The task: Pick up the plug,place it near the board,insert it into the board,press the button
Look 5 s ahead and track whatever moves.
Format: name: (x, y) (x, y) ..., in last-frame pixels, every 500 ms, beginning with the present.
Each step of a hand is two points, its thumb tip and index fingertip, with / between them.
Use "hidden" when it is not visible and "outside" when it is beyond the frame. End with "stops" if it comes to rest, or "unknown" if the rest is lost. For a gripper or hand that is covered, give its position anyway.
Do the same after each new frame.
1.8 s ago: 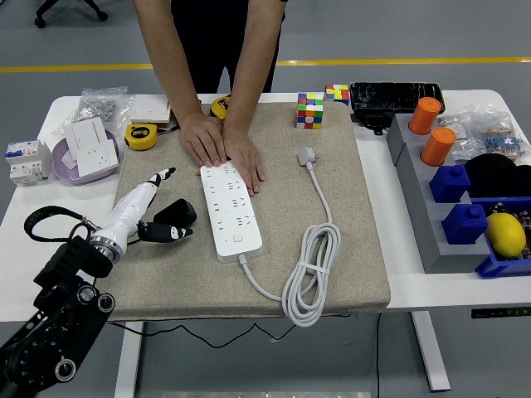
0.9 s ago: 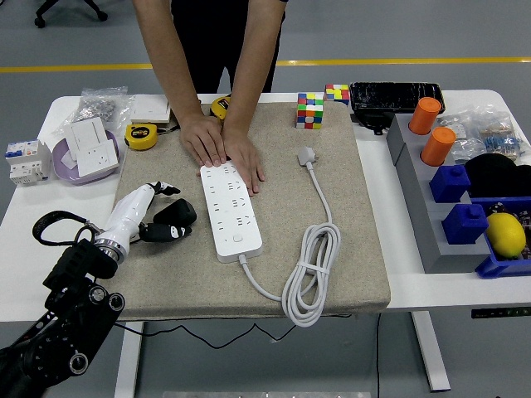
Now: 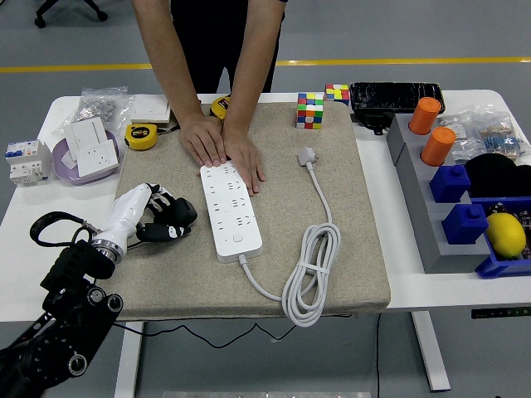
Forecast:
black power adapter plug: (176, 215) (188, 205) (200, 199) (205, 203) (202, 203) (199, 206) stops
white and black robot hand: (190, 230)/(174, 202) (201, 221)/(189, 190) (211, 216)/(201, 182) (215, 220)/(208, 187) (212, 220)/(206, 187) (206, 222)/(204, 190) (205, 223)/(204, 191) (205, 223)/(205, 192) (206, 223)/(212, 184) (221, 202)/(212, 162) (224, 194)/(204, 161)

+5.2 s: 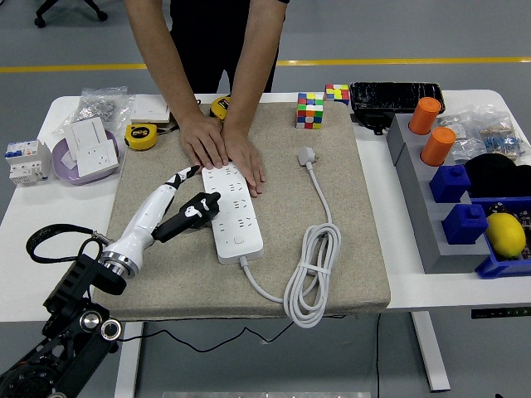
white and black robot hand: (220, 195)/(199, 167) (227, 222)/(203, 192) (236, 230)/(206, 198) (245, 233)/(217, 198) (252, 237)/(231, 196) (254, 242)/(233, 200) (256, 244)/(236, 201) (260, 246)/(239, 203) (264, 248)/(243, 206) (261, 236)/(242, 193) (246, 269)/(234, 234)

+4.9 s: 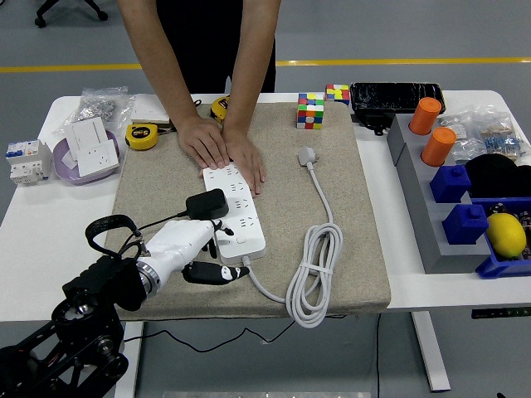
white and black robot hand: (248, 270)/(232, 234) (240, 263)/(242, 236) (232, 257)/(245, 238) (229, 257)/(242, 238) (230, 256)/(241, 242) (230, 255)/(241, 242) (234, 255)/(246, 242) (232, 254)/(244, 242) (231, 254)/(243, 242) (235, 240)/(247, 227) (243, 236)/(247, 208)

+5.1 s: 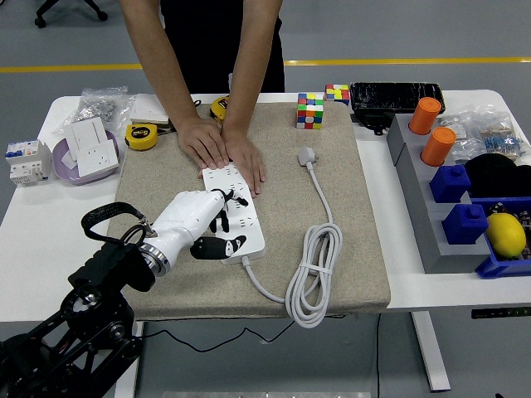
white and black robot hand: (245, 238)/(246, 205) (256, 263)/(247, 192) (243, 260)/(251, 217) (231, 253)/(244, 233) (232, 257)/(245, 235) (230, 260)/(243, 238) (229, 260)/(242, 240) (226, 253)/(240, 234) (226, 214)/(235, 197) (234, 189)/(228, 160) (245, 196)/(225, 149)
human hand on the left: (221, 135)/(227, 163) (221, 135)/(227, 163) (221, 135)/(227, 163) (221, 135)/(227, 163) (221, 135)/(227, 163) (221, 135)/(227, 163) (221, 135)/(227, 163) (220, 135)/(227, 163) (221, 134)/(227, 162) (215, 100)/(222, 118) (202, 24)/(213, 20)

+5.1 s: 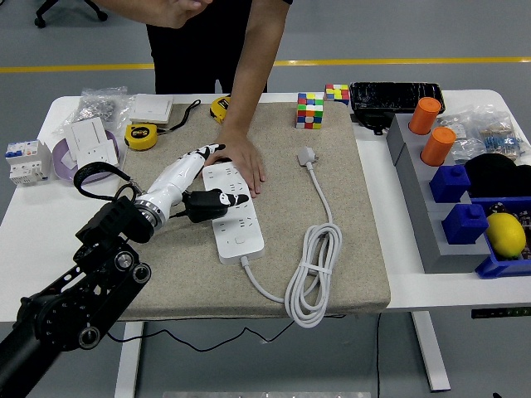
white and black robot hand: (247, 197)/(224, 147) (234, 175)/(206, 133) (109, 105)/(134, 105) (46, 109)/(96, 109) (20, 115)/(76, 114) (47, 116)/(90, 119) (124, 131)/(129, 129) (189, 183)/(175, 154) (217, 223)/(202, 176) (225, 219)/(210, 175) (215, 221)/(204, 186)
human hand on the left: (199, 8)/(211, 1) (218, 58)/(231, 66) outside (223, 145)/(229, 169) (217, 182)/(224, 212) (217, 171)/(223, 199) (219, 133)/(220, 158) (226, 127)/(224, 151) (231, 123)/(235, 143) (218, 133)/(220, 157) (218, 135)/(221, 159)

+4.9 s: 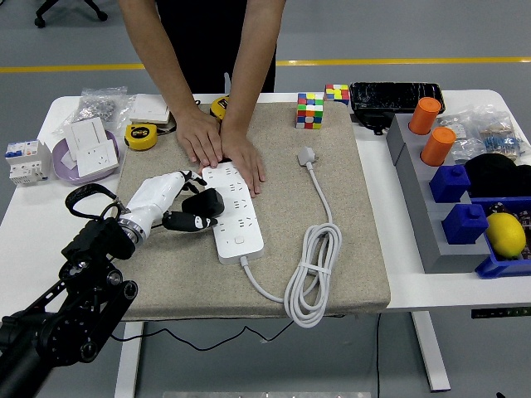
black power adapter plug: (203, 206) (203, 205) (196, 197) (165, 169) (158, 200) (167, 214) (166, 219) stops
white and black robot hand: (217, 221)/(205, 184) (210, 220)/(199, 191) (202, 213)/(191, 184) (176, 185)/(158, 158) (167, 216)/(152, 188) (173, 230)/(161, 202) (182, 227)/(164, 198) (171, 185)/(159, 172) (134, 146)/(145, 153) (98, 136)/(130, 142) (112, 155)/(129, 162)

